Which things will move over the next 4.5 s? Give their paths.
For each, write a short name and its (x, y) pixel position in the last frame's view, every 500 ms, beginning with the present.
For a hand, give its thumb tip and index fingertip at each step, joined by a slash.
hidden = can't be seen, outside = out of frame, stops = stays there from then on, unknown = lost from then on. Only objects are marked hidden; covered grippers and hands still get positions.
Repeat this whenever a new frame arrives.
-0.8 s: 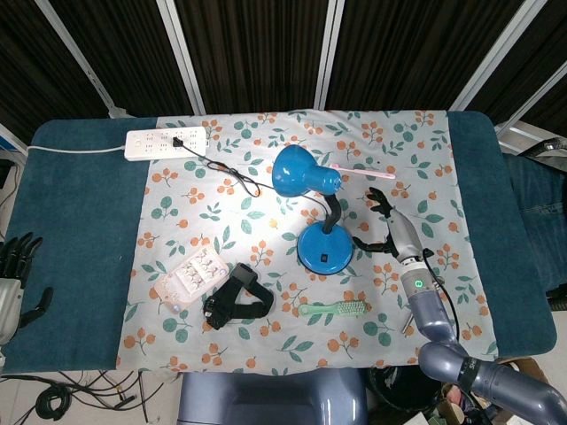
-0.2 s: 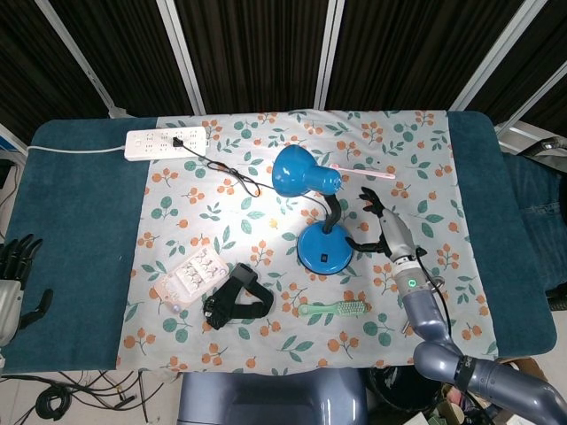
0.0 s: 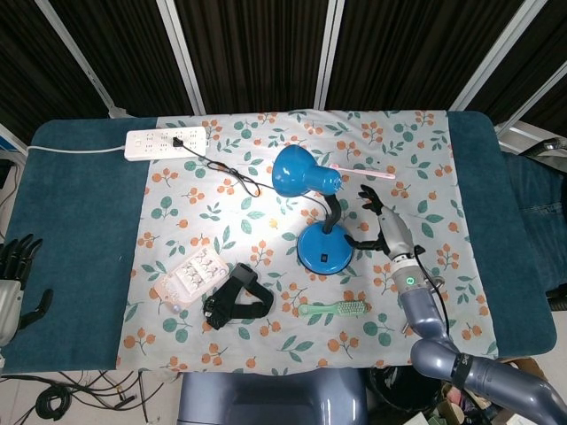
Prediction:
right robot hand: (346, 236)/(361, 185) (349, 247)/(361, 197) (360, 264)/(362, 220) (361, 289)/(352, 255) (347, 292)/(336, 260) (340, 289)/(325, 258) (337, 287)/(323, 258) (335, 286)/(323, 258) (339, 281)/(324, 256) (365, 273)/(360, 228)

